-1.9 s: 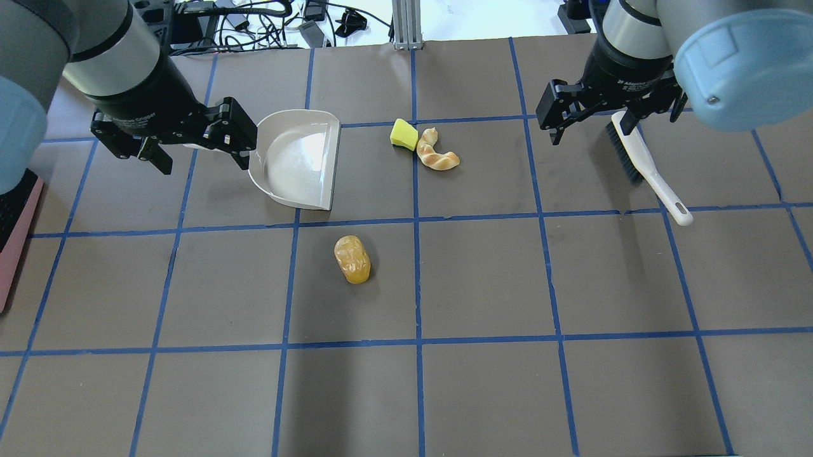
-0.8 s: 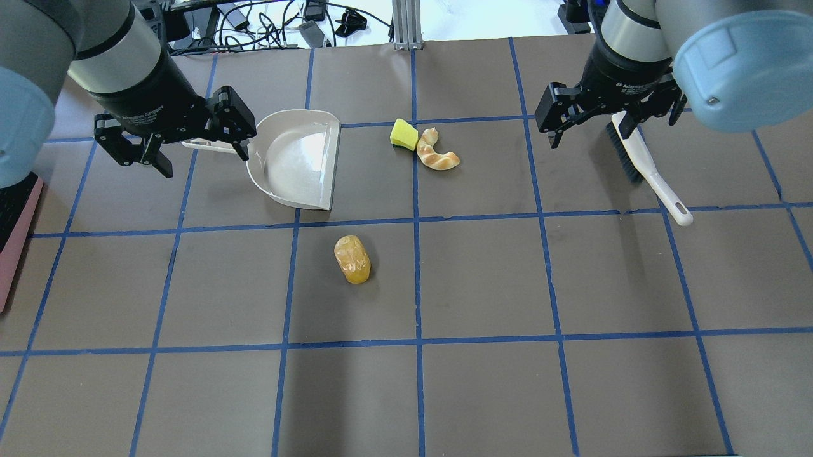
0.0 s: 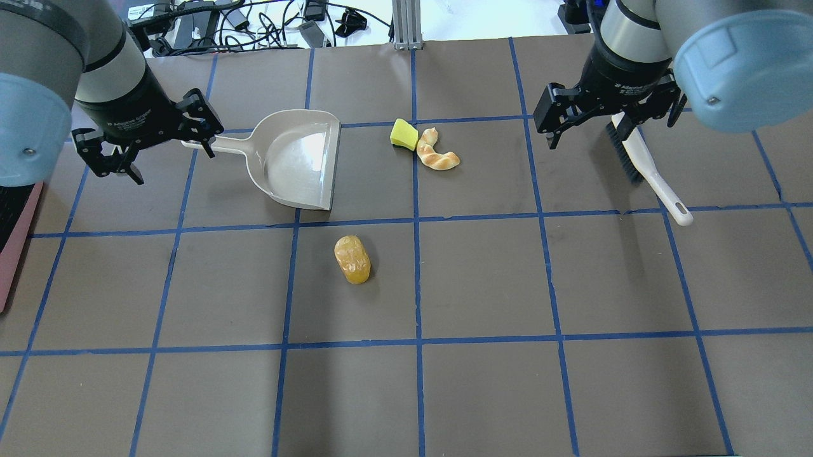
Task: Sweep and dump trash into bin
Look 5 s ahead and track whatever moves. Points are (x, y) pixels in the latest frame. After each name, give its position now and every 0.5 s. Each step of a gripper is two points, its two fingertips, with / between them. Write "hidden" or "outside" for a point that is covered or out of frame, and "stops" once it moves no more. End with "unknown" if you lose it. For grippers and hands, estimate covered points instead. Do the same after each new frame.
robot's left gripper: (146, 180)/(210, 156) (162, 170)/(212, 137) (176, 153)/(210, 116) (188, 138)/(209, 106) (189, 143)/(208, 109) (199, 139)/(209, 110) (207, 142)/(214, 113) (215, 151)/(221, 122) (216, 158)/(221, 132) (221, 155)/(224, 142) (215, 145)/(218, 132)
robot's right gripper: (552, 144)/(617, 137) (564, 152)/(629, 144) (628, 154)/(688, 145) (636, 176)/(691, 169) (639, 196)/(690, 188) (642, 200)/(689, 192) (636, 194)/(682, 184) (645, 194)/(691, 184) (646, 213)/(690, 206) (646, 214)/(682, 207) (652, 208)/(684, 202)

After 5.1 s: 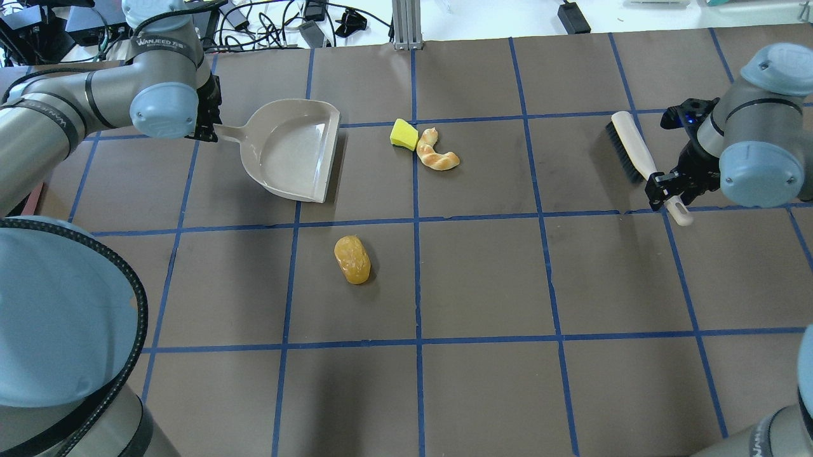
beige dustpan: (277, 149) (295, 141) (313, 133) (322, 130) (330, 126) (333, 130) (334, 134) stops
white hand brush with black bristles: (645, 164) (645, 162) (644, 159) (616, 150) (589, 140) (552, 141) (514, 144) (477, 148) (449, 153) (406, 153) (375, 151)
yellow sponge piece: (404, 135) (404, 135) (404, 135) (404, 135) (404, 135) (404, 135) (404, 135) (404, 134) (399, 129) (384, 113) (355, 112)
croissant: (434, 151) (434, 151) (434, 151) (434, 151) (434, 151) (434, 151) (434, 151) (434, 151) (423, 149) (388, 146) (354, 144)
robot's left gripper: (213, 141)/(217, 128) (221, 130)/(224, 117) (249, 125)/(252, 113) (261, 114)/(263, 101) (270, 114)/(272, 102) (271, 129)/(273, 116) stops
robot's right gripper: (653, 206)/(684, 201) (657, 208)/(678, 205) (661, 205)/(675, 203) (651, 200)/(665, 198) (598, 187)/(612, 186) (543, 182)/(557, 183) (509, 183)/(522, 183) (479, 191)/(492, 191) (445, 199)/(458, 200) (398, 196)/(410, 198) (363, 193)/(376, 196)

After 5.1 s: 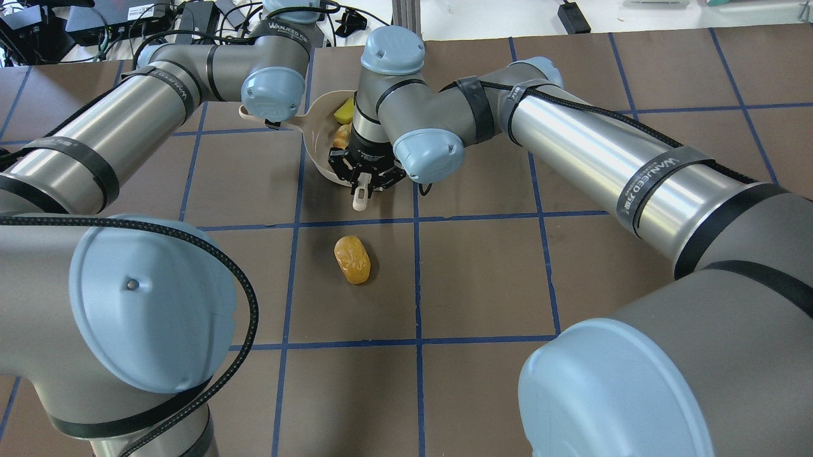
beige dustpan: (335, 138) (337, 140) (327, 141) (274, 147) (229, 170) (223, 214) (242, 244) (259, 254) (271, 254) (281, 251) (297, 246)
white hand brush with black bristles: (367, 150) (371, 141) (413, 104) (446, 122) (468, 163) (462, 215) (433, 267) (401, 295) (358, 295) (313, 283) (330, 264)
yellow sponge piece: (348, 112) (353, 114) (348, 116) (297, 120) (253, 140) (247, 182) (264, 210) (280, 220) hidden hidden hidden
croissant: (346, 143) (351, 145) (348, 145) (296, 151) (251, 174) (247, 217) (267, 246) (284, 257) hidden hidden hidden
robot's left gripper: (273, 128)/(276, 115) (279, 129)/(282, 117) (266, 130)/(270, 118) (211, 130)/(216, 117) (153, 160)/(158, 146) (149, 211)/(153, 196) (165, 251)/(169, 235) (190, 254)/(193, 238) (198, 254)/(201, 238) (214, 253)/(216, 237) (233, 244)/(237, 228)
robot's right gripper: (356, 192)/(369, 195) (358, 186)/(371, 188) (403, 150)/(417, 153) (439, 152)/(453, 153) (458, 209)/(473, 210) (454, 256)/(470, 258) (421, 310)/(437, 313) (397, 339)/(412, 341) (348, 334)/(363, 336) (291, 329)/(306, 332) (308, 312)/(323, 314)

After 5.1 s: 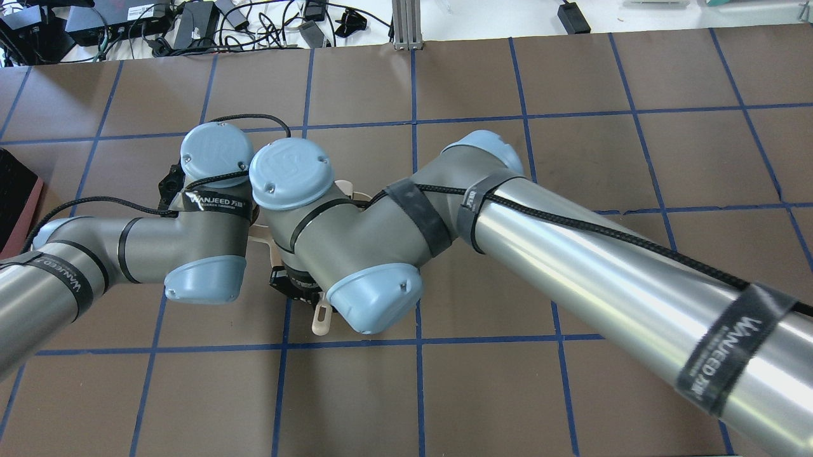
beige dustpan: (301, 245) (309, 232) (264, 216) (173, 198) (69, 176) (6, 159) hidden hidden hidden hidden hidden
white hand brush with black bristles: (334, 259) (384, 223) (448, 180) (521, 145) (591, 131) (631, 135) (644, 143) (649, 158) (650, 165) stops
yellow sponge piece: hidden (333, 190) (292, 180) (205, 161) (97, 139) (17, 123) hidden hidden hidden hidden hidden
croissant: hidden (303, 235) (257, 221) (166, 205) (99, 194) hidden hidden hidden hidden hidden hidden
orange-yellow potato-like lump: hidden (332, 231) (284, 221) (190, 204) (80, 185) (5, 171) hidden hidden hidden hidden hidden
robot's left gripper: (239, 240)/(243, 224) (245, 215)/(252, 200) (208, 201)/(215, 185) (101, 182)/(110, 166) outside outside outside outside outside outside outside
robot's right gripper: (319, 307)/(335, 308) (378, 281)/(395, 280) (445, 243)/(462, 240) (525, 195)/(541, 194) (610, 176)/(625, 175) (641, 182)/(656, 181) (652, 185)/(666, 185) (657, 202)/(671, 202) (658, 210)/(672, 209) stops

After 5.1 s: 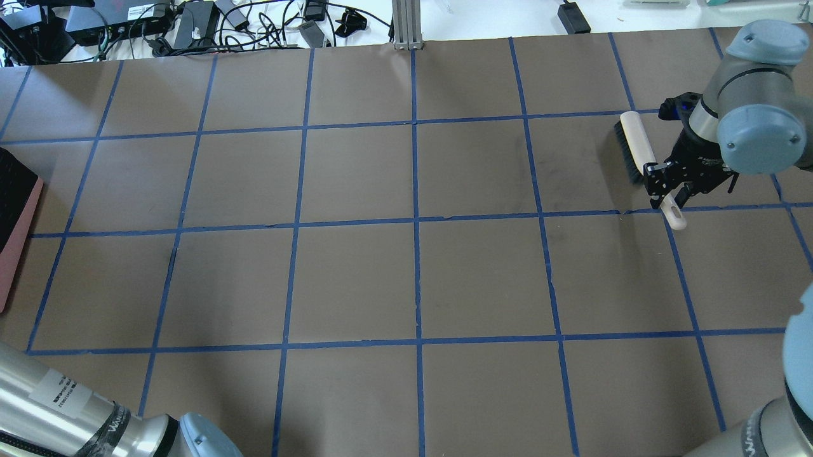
beige dustpan: hidden hidden hidden hidden (9, 90) (67, 82) (133, 86) (189, 97) (226, 93) (250, 100) (267, 129)
robot's left gripper: outside outside outside outside outside outside (61, 68)/(69, 55) (124, 92)/(129, 79) (160, 93)/(163, 80) (187, 102)/(188, 90) (206, 132)/(210, 120)
robot's right gripper: (654, 206)/(676, 205) (651, 204)/(680, 203) (649, 190)/(691, 189) (661, 163)/(715, 162) (671, 123)/(731, 123) (608, 106)/(670, 99) (595, 109)/(658, 102) (597, 115)/(662, 110) (586, 117)/(651, 114) (582, 125)/(648, 118) (581, 127)/(646, 120)

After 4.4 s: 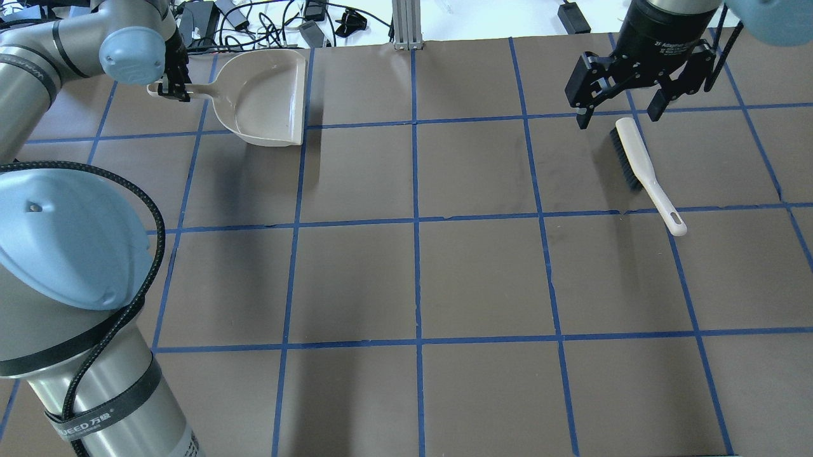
beige dustpan: (248, 96) (266, 125) (269, 152) (266, 155) (265, 157) stops
robot's left gripper: (185, 101)/(186, 88) (205, 128)/(208, 116) (204, 146)/(208, 133) (199, 151)/(202, 138) (201, 154)/(204, 142) (196, 161)/(204, 128) (170, 140)/(181, 100) (124, 98)/(144, 53) (115, 71)/(151, 25) (170, 78)/(225, 46) (212, 109)/(274, 97)
robot's right gripper: (583, 124)/(648, 118) (581, 127)/(646, 120) (582, 127)/(647, 120) (578, 132)/(642, 125) (583, 127)/(649, 120) (571, 106)/(637, 103) (575, 106)/(642, 103) stops

